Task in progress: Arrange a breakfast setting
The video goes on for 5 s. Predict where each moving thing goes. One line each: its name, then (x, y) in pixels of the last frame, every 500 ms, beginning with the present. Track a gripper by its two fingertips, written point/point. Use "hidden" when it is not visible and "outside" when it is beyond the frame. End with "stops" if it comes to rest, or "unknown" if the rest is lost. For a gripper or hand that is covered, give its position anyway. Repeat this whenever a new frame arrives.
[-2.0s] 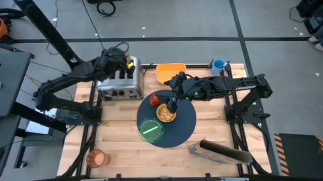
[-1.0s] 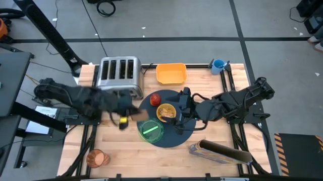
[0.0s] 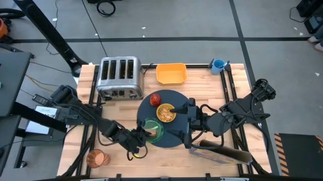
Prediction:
robot's left gripper: (152, 134)/(152, 135) (152, 134)/(152, 134) (153, 136)/(151, 139) (153, 136)/(151, 140) (153, 135)/(152, 139) (149, 134)/(148, 139) (138, 124)/(138, 129) (137, 121)/(137, 126) (139, 115)/(139, 120) (141, 110)/(142, 115) (141, 110)/(142, 115)
robot's right gripper: (166, 129)/(169, 110) (166, 129)/(170, 110) (166, 130)/(170, 112) (169, 126)/(173, 111) (168, 128)/(171, 113) (180, 95)/(191, 88) (200, 74)/(213, 75) (221, 73)/(231, 79) (219, 66)/(228, 72) (224, 64)/(229, 70) (226, 65)/(231, 70)

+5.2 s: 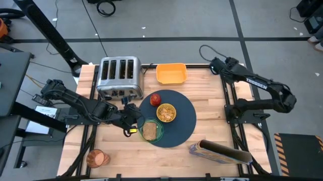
robot's left gripper: (141, 111)/(142, 115) (149, 104)/(150, 109) (148, 89)/(150, 94) (151, 78)/(153, 83) (149, 71)/(151, 76) (150, 68)/(152, 73) (151, 69)/(153, 73) (152, 70)/(154, 75) (153, 78)/(155, 82) (154, 79)/(155, 83) (151, 77)/(152, 81)
robot's right gripper: (224, 66)/(230, 69) (220, 70)/(227, 71) (226, 67)/(231, 72) (224, 67)/(227, 72) (224, 65)/(227, 70) (223, 71)/(228, 74) (209, 82)/(215, 81) (205, 108)/(207, 104) (221, 145)/(219, 138) (221, 149)/(221, 141) (211, 145)/(211, 143)

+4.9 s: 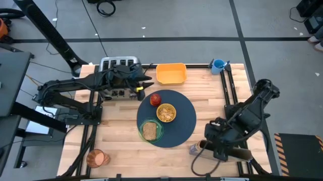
blue cereal box: (221, 152) (219, 139) (213, 113) (209, 91) (209, 81) (204, 74) (200, 69) stops
robot's left gripper: (153, 79)/(154, 83) (141, 72)/(143, 77) (138, 71)/(140, 76) (138, 72)/(139, 77) (138, 74)/(140, 78) (138, 74)/(140, 78) (139, 74)/(140, 78) (139, 74)/(140, 78) (139, 74)/(140, 78) (140, 81)/(140, 86) (134, 89)/(134, 94)
robot's right gripper: (213, 147)/(213, 143) (215, 132)/(215, 131) (211, 100)/(212, 100) (214, 79)/(214, 79) (211, 69)/(211, 69) (203, 61)/(203, 61) (200, 54)/(201, 54) (199, 55)/(203, 54) (206, 48)/(210, 48) (221, 49)/(226, 50) (226, 59)/(229, 62)

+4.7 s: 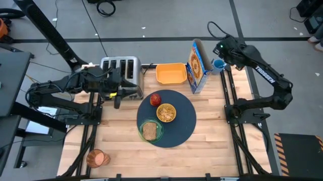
robot's left gripper: (138, 86)/(138, 91) (134, 85)/(134, 90) (133, 78)/(134, 83) (132, 76)/(133, 80) (131, 71)/(132, 75) (130, 69)/(131, 73) (130, 67)/(132, 72) (131, 66)/(132, 70) (131, 66)/(132, 70) (130, 64)/(132, 68) (129, 62)/(131, 66)
robot's right gripper: (224, 54)/(228, 58) (227, 63)/(231, 66) (225, 65)/(227, 69) (224, 62)/(226, 68) (224, 60)/(226, 66) (224, 61)/(226, 65) (225, 61)/(226, 63) (225, 60)/(226, 61) (223, 60)/(225, 62) (223, 58)/(227, 64) (223, 56)/(227, 64)

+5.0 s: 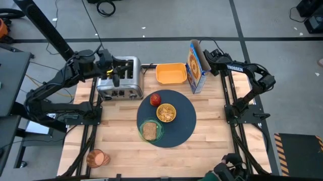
robot's left gripper: (129, 62)/(131, 66) (126, 55)/(128, 59) (123, 54)/(126, 58) (114, 48)/(116, 52) (113, 46)/(116, 50) (113, 46)/(116, 50) (113, 46)/(116, 50) (113, 46)/(116, 50) (113, 46)/(116, 50) (113, 46)/(116, 50) (116, 49)/(118, 53)
robot's right gripper: (223, 56)/(227, 64) (225, 61)/(228, 69) (225, 56)/(226, 64) (225, 54)/(226, 62) (228, 58)/(229, 65) (228, 59)/(229, 66) (228, 61)/(228, 67) (228, 62)/(228, 67) (227, 63)/(227, 67) (230, 59)/(231, 63) (236, 51)/(236, 56)

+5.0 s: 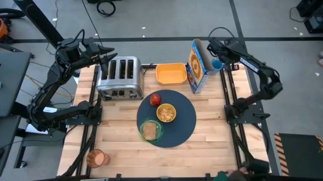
lavender plastic utensil: (222, 60) (227, 45) (207, 47) (182, 53) (165, 97) (176, 123) (186, 132) (195, 135) (186, 117) stops
robot's left gripper: (116, 49)/(118, 53) (119, 55)/(120, 60) (122, 62)/(122, 67) (123, 68)/(123, 72) stops
robot's right gripper: (236, 51)/(236, 56) (245, 40)/(245, 46) (228, 26)/(228, 31) (194, 38)/(195, 42) (163, 79)/(165, 80) (171, 112)/(174, 113) (180, 122)/(185, 121) (188, 125)/(193, 124) (183, 108)/(187, 109) (183, 111)/(188, 111) (181, 110)/(185, 110)

